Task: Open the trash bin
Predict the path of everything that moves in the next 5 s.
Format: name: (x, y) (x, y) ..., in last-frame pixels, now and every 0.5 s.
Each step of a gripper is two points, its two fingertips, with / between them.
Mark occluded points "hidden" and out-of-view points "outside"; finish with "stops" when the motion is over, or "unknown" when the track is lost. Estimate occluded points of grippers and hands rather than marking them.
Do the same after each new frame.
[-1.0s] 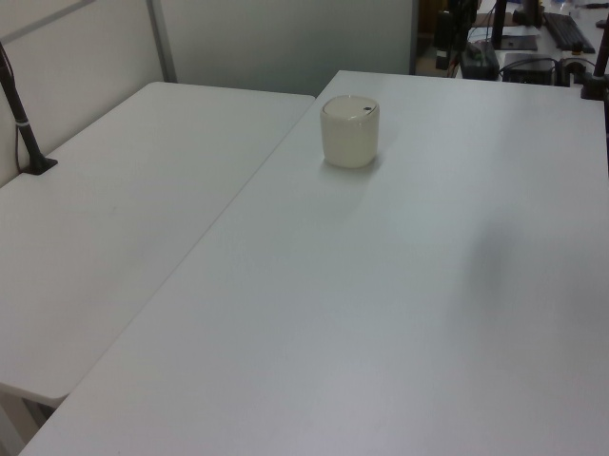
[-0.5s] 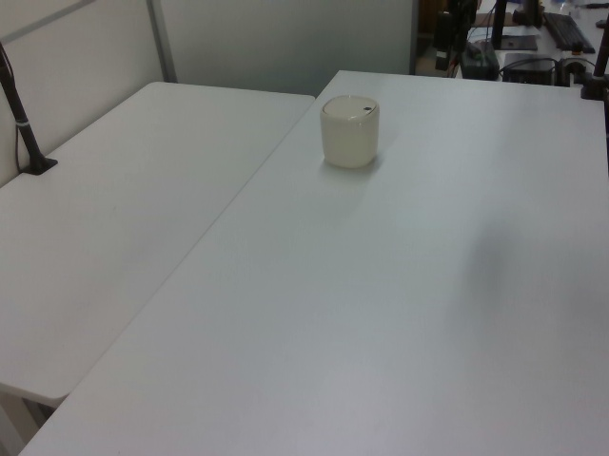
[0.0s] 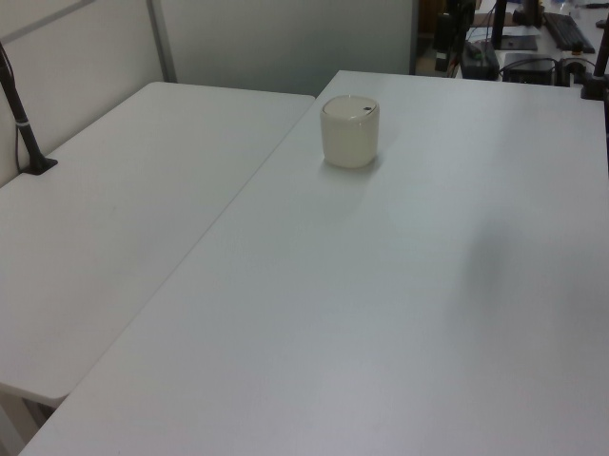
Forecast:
cream trash bin lid: (348, 106) (348, 106) (348, 106) (348, 106) (347, 105) (337, 91) (332, 84) stops
gripper: (457, 52)/(442, 70) (417, 46)/(396, 60) (380, 67)/(362, 70) (360, 98)/(360, 98) (357, 107)/(357, 107) (362, 75)/(361, 75) (375, 53)/(375, 53) (411, 53)/(410, 53) (429, 68)/(429, 68) (442, 74)/(430, 82) (447, 65)/(428, 79)

